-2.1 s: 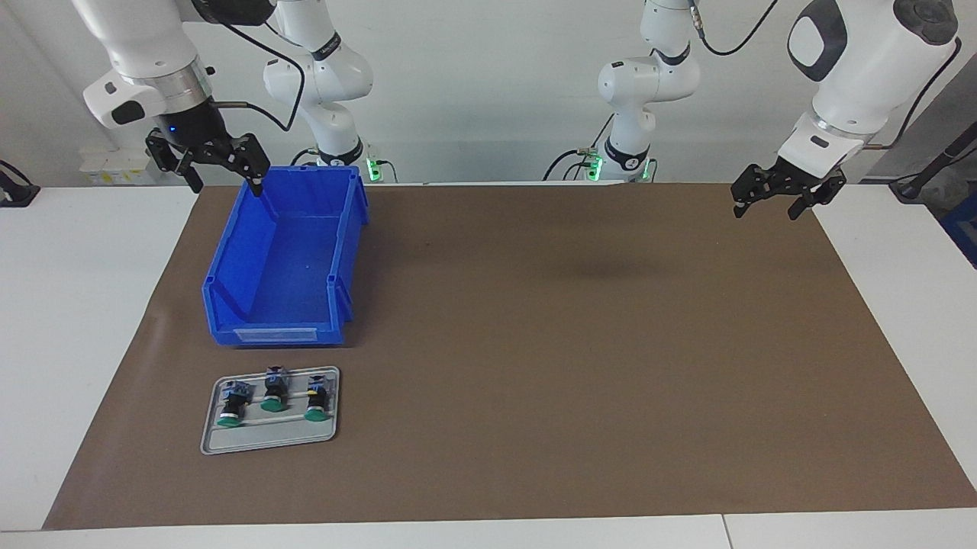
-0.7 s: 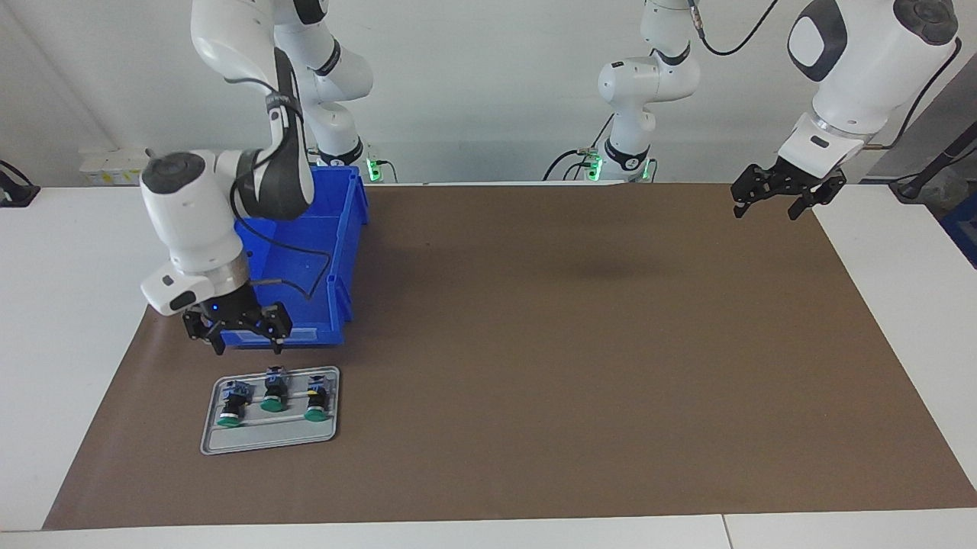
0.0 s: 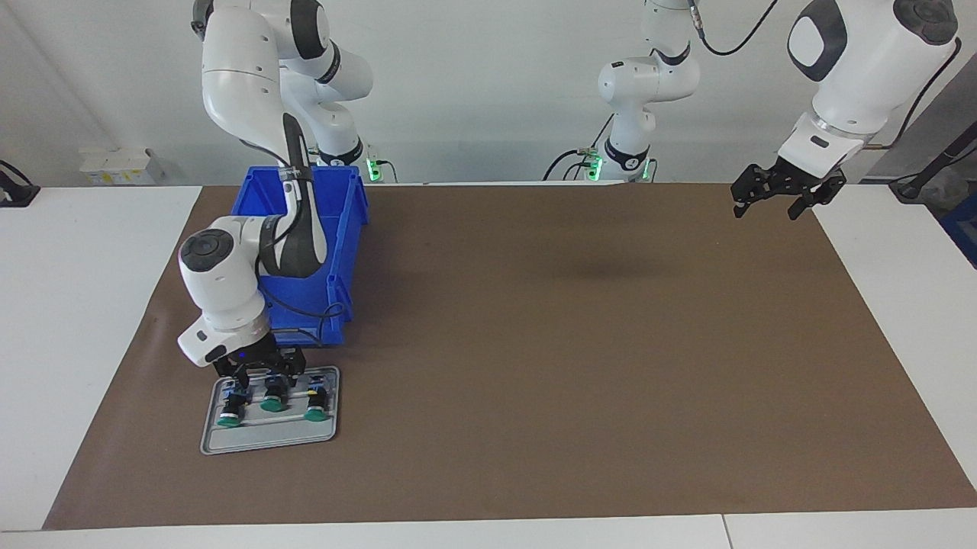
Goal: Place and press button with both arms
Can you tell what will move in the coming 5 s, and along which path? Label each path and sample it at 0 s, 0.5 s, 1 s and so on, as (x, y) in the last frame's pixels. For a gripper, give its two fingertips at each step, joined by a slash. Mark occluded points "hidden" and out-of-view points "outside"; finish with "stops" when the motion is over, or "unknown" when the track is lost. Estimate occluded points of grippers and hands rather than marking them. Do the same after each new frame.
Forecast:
green push button: (275, 389) (269, 391) (278, 387) (368, 348) (459, 309) (549, 285) (574, 293) stops
robot's left gripper: (742, 212)/(793, 214) (742, 212)/(793, 214) (742, 212)/(793, 214) (742, 212)/(793, 214) (742, 212)/(793, 214) (742, 212)/(793, 214) (742, 212)/(793, 214) (735, 213)/(787, 215) (705, 217)/(759, 226) (645, 225)/(687, 252) (599, 230)/(618, 259)
robot's right gripper: (246, 384)/(291, 383) (262, 394)/(285, 392) (253, 390)/(269, 392) (315, 351)/(324, 362) (495, 296)/(498, 308) (568, 292)/(570, 302) (573, 293)/(576, 303) (567, 279)/(574, 302) (519, 251)/(540, 279) (406, 273)/(439, 298) (276, 283)/(321, 298)

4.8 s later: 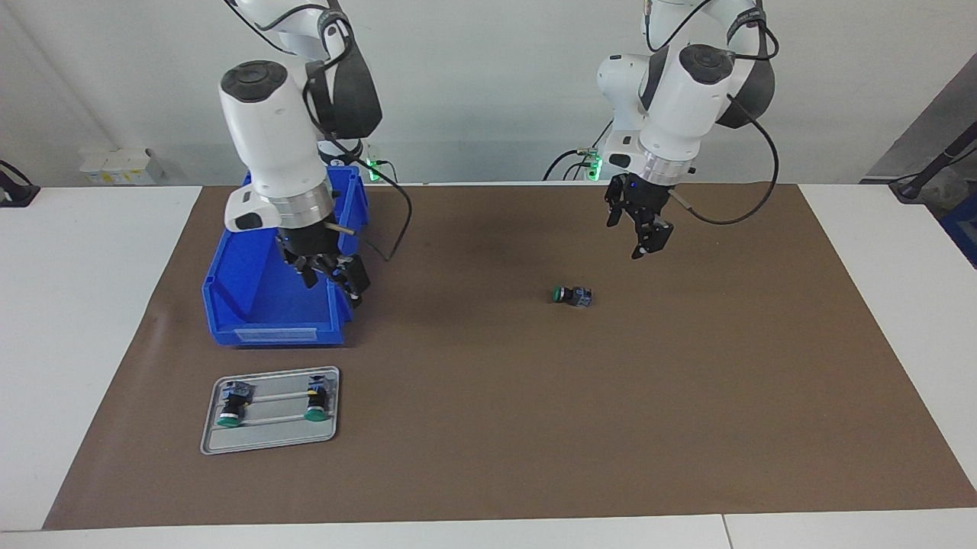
robot's left gripper: (614, 225)/(639, 255) (576, 248)/(591, 275) (565, 257)/(577, 284) (562, 262)/(575, 289) (552, 273)/(566, 300) (549, 286)/(562, 313) (552, 298)/(559, 310) (555, 305)/(555, 305) (554, 304)/(554, 304) (555, 302)/(555, 302) (563, 302)/(563, 302)
robot's right gripper: (313, 285)/(354, 304) (233, 251)/(283, 262) (177, 194)/(229, 203) (171, 195)/(224, 203) (179, 205)/(235, 209) (187, 204)/(243, 208) stops

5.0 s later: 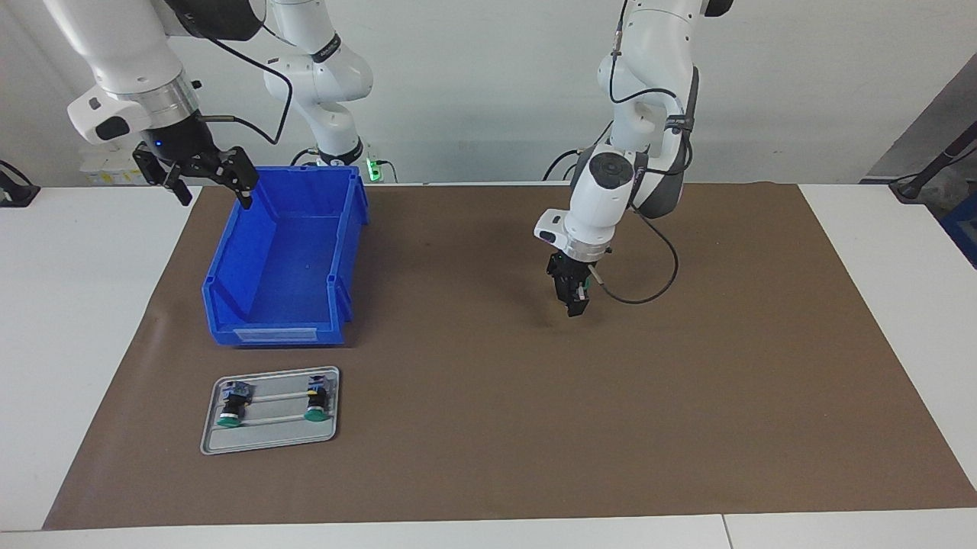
robot's left gripper: (567, 301)/(567, 301) (597, 291)/(606, 302) (568, 270)/(592, 282) (577, 258)/(589, 261) (578, 269)/(579, 269) (577, 274)/(577, 274) (577, 278)/(578, 278) (577, 279)/(578, 279) (577, 276)/(584, 277) (638, 273)/(666, 272) (710, 235)/(760, 229)

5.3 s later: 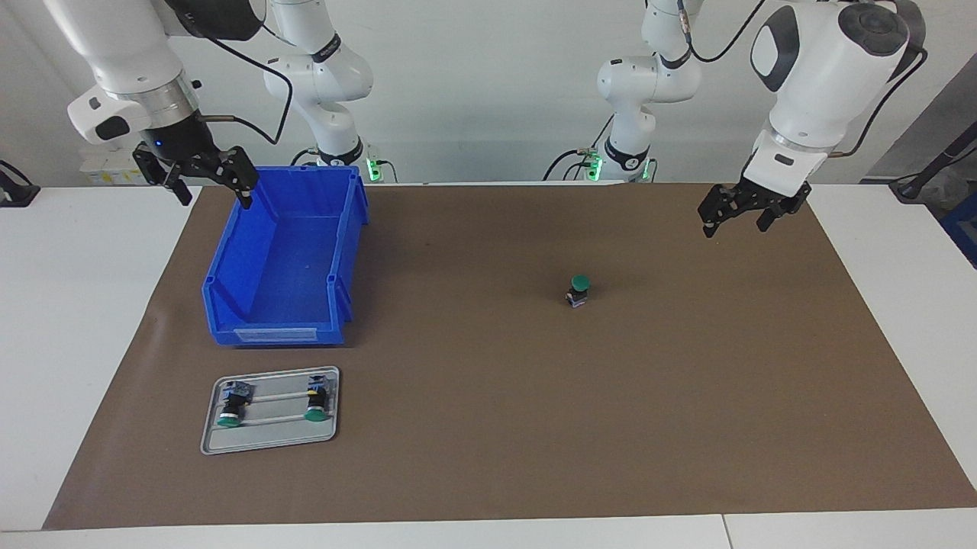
green push button: (577, 291) (577, 291) (577, 291) (577, 291) (577, 291) (576, 291) (574, 291) (505, 289) (361, 271) (269, 254) (271, 275)
robot's left gripper: (715, 212)/(767, 206) (713, 225)/(764, 218) (722, 235)/(772, 228) stops
robot's right gripper: (190, 201)/(245, 204) (218, 208)/(275, 208) (388, 234)/(438, 236) (524, 274)/(567, 274) (552, 290)/(594, 287) (560, 290)/(594, 286) (568, 293)/(585, 291) (519, 292)/(538, 292) (328, 268)/(349, 268) (242, 252)/(260, 251) (267, 279)/(284, 278)

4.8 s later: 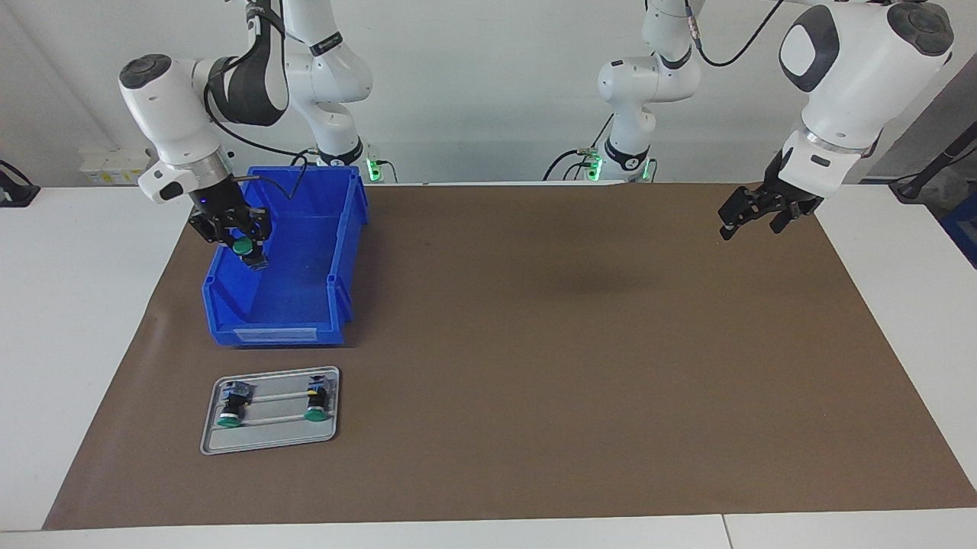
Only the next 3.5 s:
green push button: (249, 253) (287, 282) (304, 285) stops
robot's right gripper: (255, 267)/(272, 267) (286, 285)/(302, 285) (276, 282)/(314, 281) (212, 244)/(258, 244) (167, 189)/(220, 194) (187, 200)/(241, 205) stops

